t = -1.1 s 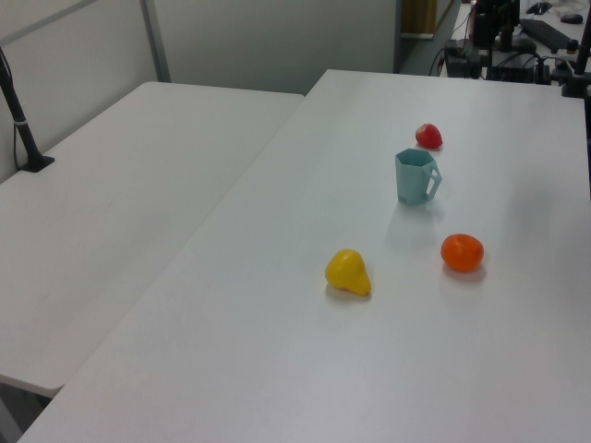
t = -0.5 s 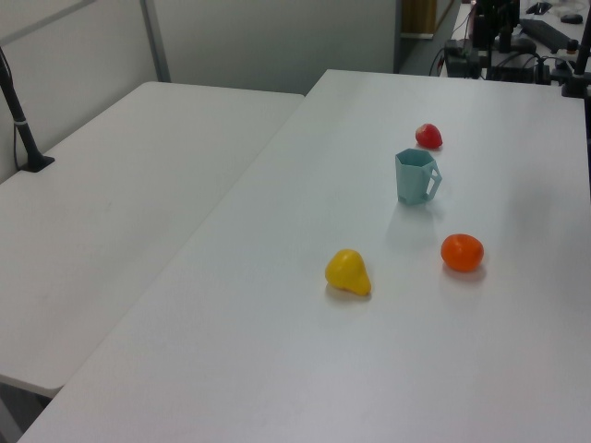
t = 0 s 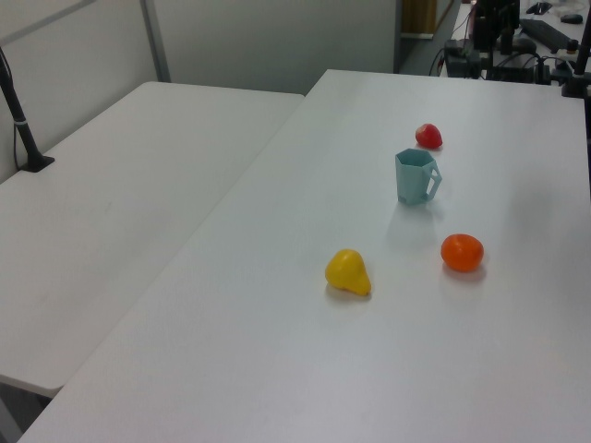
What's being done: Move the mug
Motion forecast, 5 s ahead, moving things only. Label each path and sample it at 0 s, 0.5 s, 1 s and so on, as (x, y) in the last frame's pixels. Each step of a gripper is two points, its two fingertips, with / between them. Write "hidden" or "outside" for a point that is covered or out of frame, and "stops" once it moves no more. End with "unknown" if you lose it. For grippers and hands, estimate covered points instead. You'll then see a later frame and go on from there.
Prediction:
teal mug: (416, 176) (416, 176) (416, 176) (416, 176) (416, 176) (416, 176) (416, 175) (416, 175) (414, 175) (413, 173) (422, 153)
gripper: (506, 55)/(487, 69) (512, 72)/(493, 86) (496, 108)/(473, 121) (489, 129)/(463, 141) (467, 155)/(439, 166) (448, 175)/(420, 188) (435, 178)/(420, 185) (436, 180)/(421, 188) (432, 184)/(424, 188) (431, 183)/(424, 187) (441, 162)/(433, 166)

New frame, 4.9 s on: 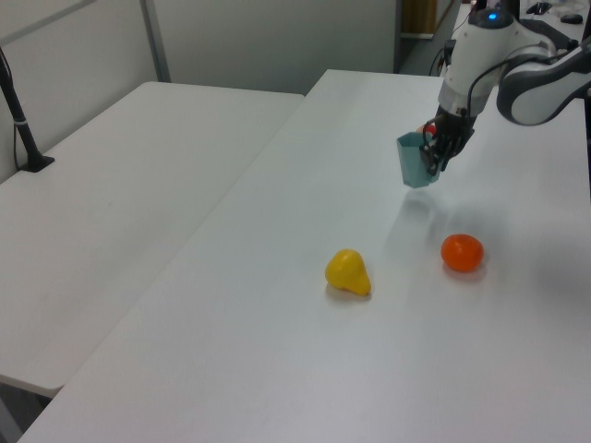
teal mug: (419, 160) (435, 126) (465, 97) (488, 97) (483, 111) (480, 117) stops
gripper: (439, 169)/(431, 172) (453, 137)/(445, 140) (485, 106)/(477, 110) (507, 105)/(499, 109) (501, 122)/(493, 125) (498, 126)/(490, 129) (501, 127)/(487, 132) (510, 112)/(483, 122) (501, 81)/(471, 93) (505, 41)/(480, 50) (479, 49)/(459, 58)

